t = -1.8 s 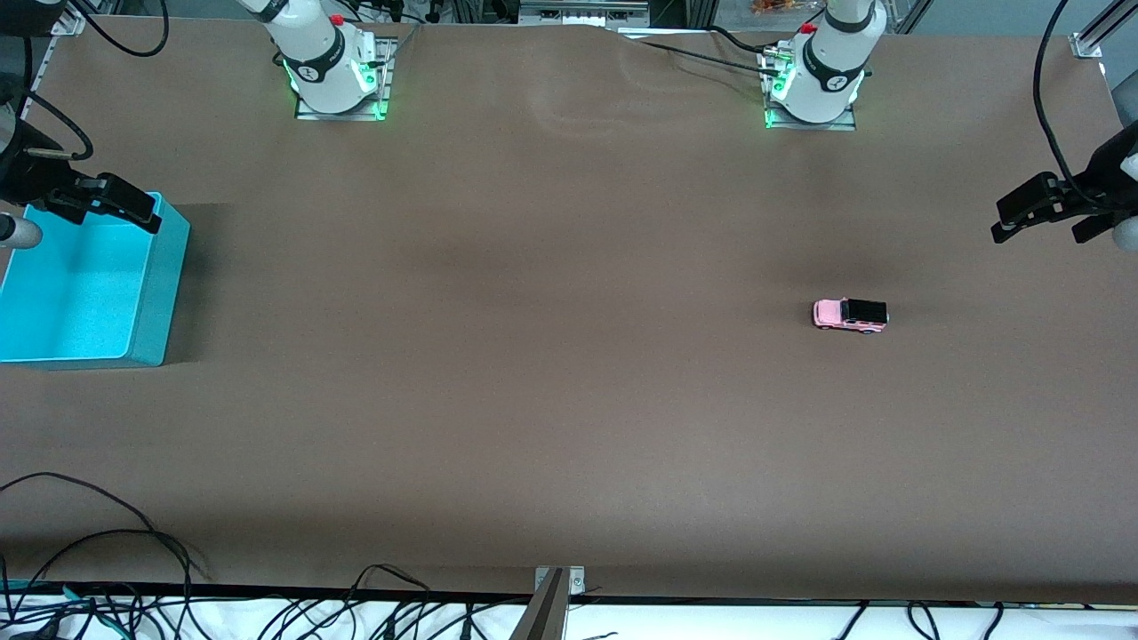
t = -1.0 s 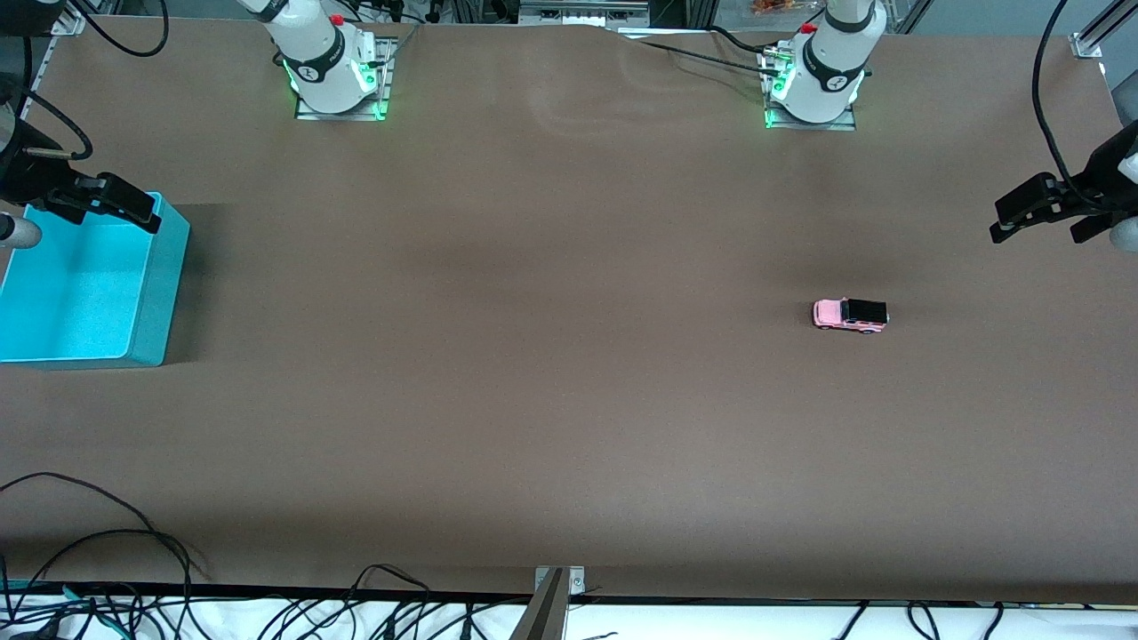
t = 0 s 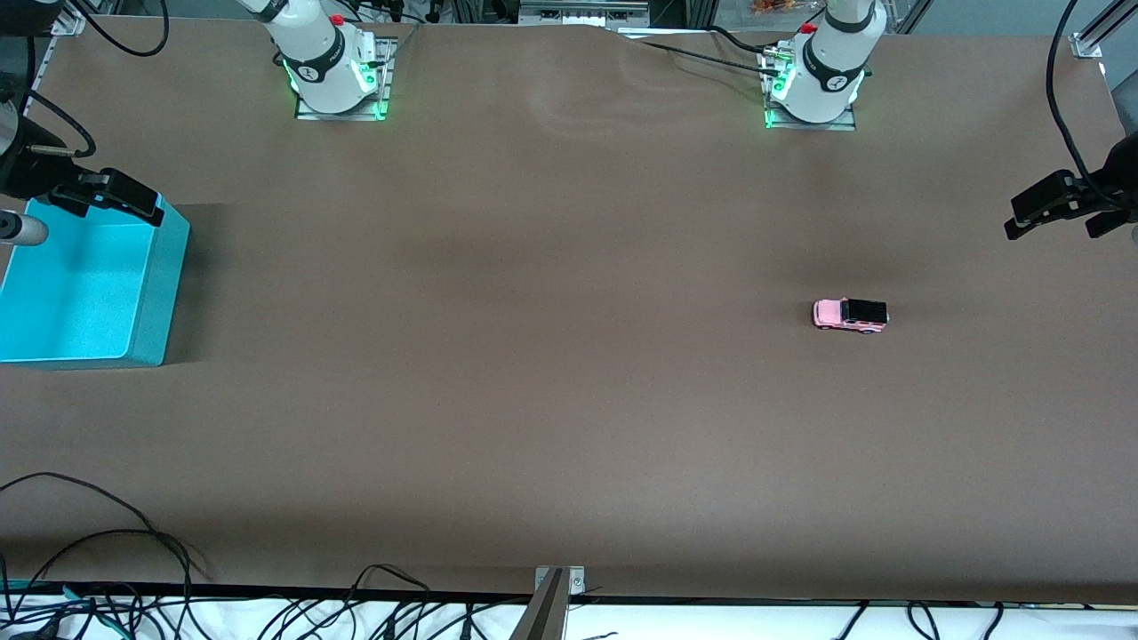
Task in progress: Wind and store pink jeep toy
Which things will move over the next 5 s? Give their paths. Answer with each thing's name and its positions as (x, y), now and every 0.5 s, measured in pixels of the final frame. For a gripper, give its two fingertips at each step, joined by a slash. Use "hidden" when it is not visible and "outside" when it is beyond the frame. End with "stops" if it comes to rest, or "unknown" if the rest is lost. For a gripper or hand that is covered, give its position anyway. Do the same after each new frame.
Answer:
robot's left gripper: (1011, 231)/(1086, 229) (1008, 230)/(1083, 229) (1001, 232)/(1075, 231) (990, 234)/(1061, 232) (971, 246)/(1038, 244) (942, 275)/(1002, 266) (932, 288)/(987, 274) (901, 306)/(943, 282) (897, 316)/(923, 277) (881, 327)/(888, 283) (853, 334)/(852, 290)

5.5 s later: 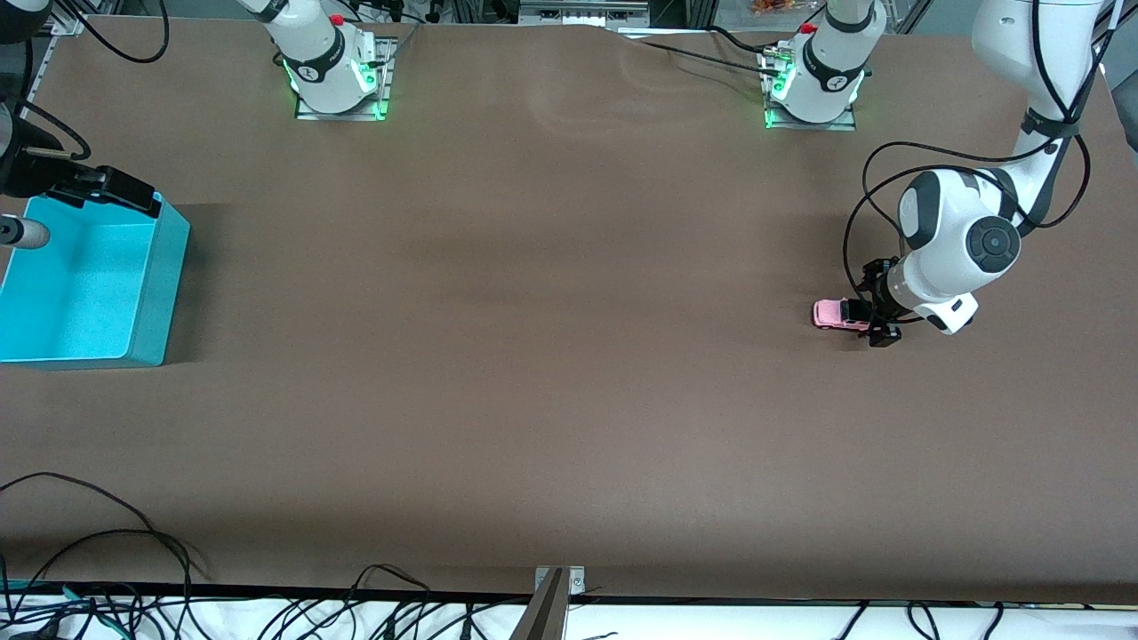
pink toy jeep: (850, 315) (850, 315) (850, 315) (850, 315) (864, 316) (888, 317) (909, 318) (920, 318) (930, 318) (940, 318) (950, 318)
robot's left gripper: (862, 335)/(858, 292) (860, 333)/(856, 293) (857, 326)/(854, 301) (857, 326)/(854, 303) (863, 327)/(860, 304) (894, 328)/(889, 305) (921, 329)/(915, 306) (928, 328)/(923, 305) (935, 328)/(931, 305) (953, 329)/(949, 306) (958, 329)/(954, 306)

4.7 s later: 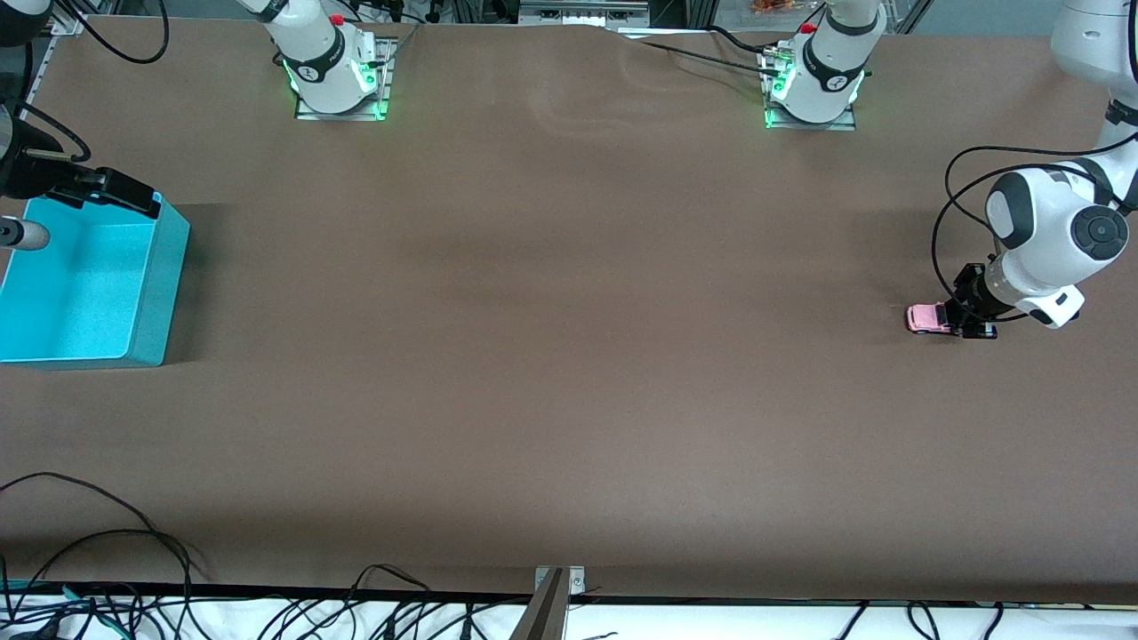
pink toy jeep: (942, 318) (955, 318) (971, 320) (972, 320) (951, 319) (879, 315) (759, 310) (600, 301) (420, 288) (251, 272) (214, 267)
robot's left gripper: (954, 329)/(950, 306) (966, 329)/(962, 307) (982, 330)/(977, 307) (982, 333)/(977, 302) (1020, 336)/(1013, 290) (989, 328)/(1009, 284) (980, 323)/(1020, 288) (948, 311)/(1002, 289) (943, 278)/(1008, 272) (953, 259)/(1023, 258) (960, 252)/(1031, 252)

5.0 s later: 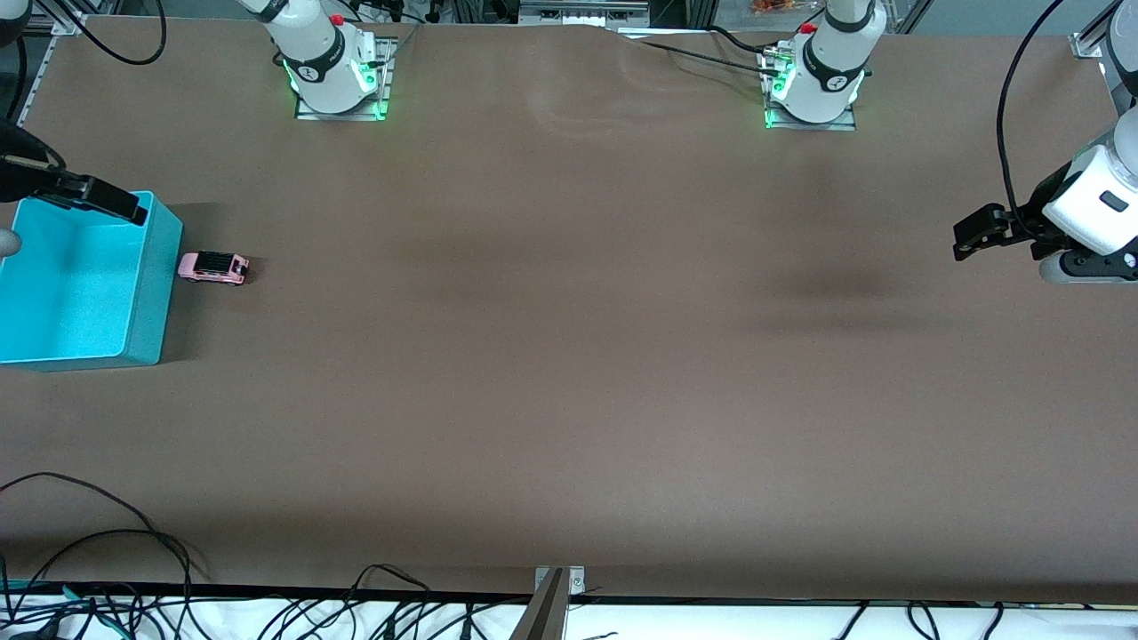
pink toy jeep: (213, 267) (213, 267) (213, 267) (213, 267) (214, 267) (214, 267) (210, 270) (206, 272) (195, 271) (156, 259) (116, 247)
robot's left gripper: (960, 252)/(1031, 252) (960, 249)/(1031, 249) (965, 232)/(1037, 232) (945, 230)/(1013, 233) (946, 230)/(1014, 232) (957, 232)/(1027, 234) stops
robot's right gripper: (74, 203)/(140, 218) (63, 201)/(114, 236) (97, 217)/(121, 262) (150, 228)/(152, 275) (184, 230)/(179, 275) (201, 240)/(192, 282) (209, 242)/(200, 284) (214, 254)/(209, 276) (199, 262)/(192, 284) (159, 256)/(153, 282) (111, 236)/(109, 261)

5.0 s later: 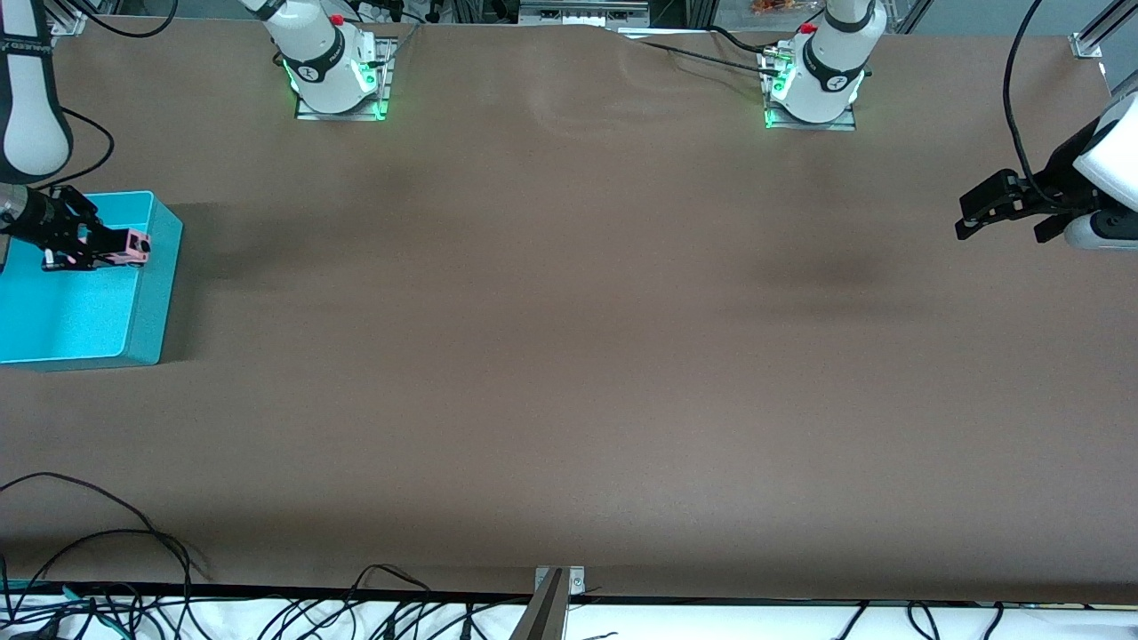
pink toy jeep: (116, 247) (82, 228) (101, 233) (109, 237) stops
robot's right gripper: (110, 236)/(108, 261) (77, 217)/(78, 241) (97, 222)/(99, 245) (114, 223)/(117, 246) (100, 217)/(105, 260) (52, 200)/(59, 248) (11, 197)/(27, 244) (24, 208)/(64, 247) (67, 222)/(125, 243) (74, 208)/(141, 217) (82, 207)/(151, 215)

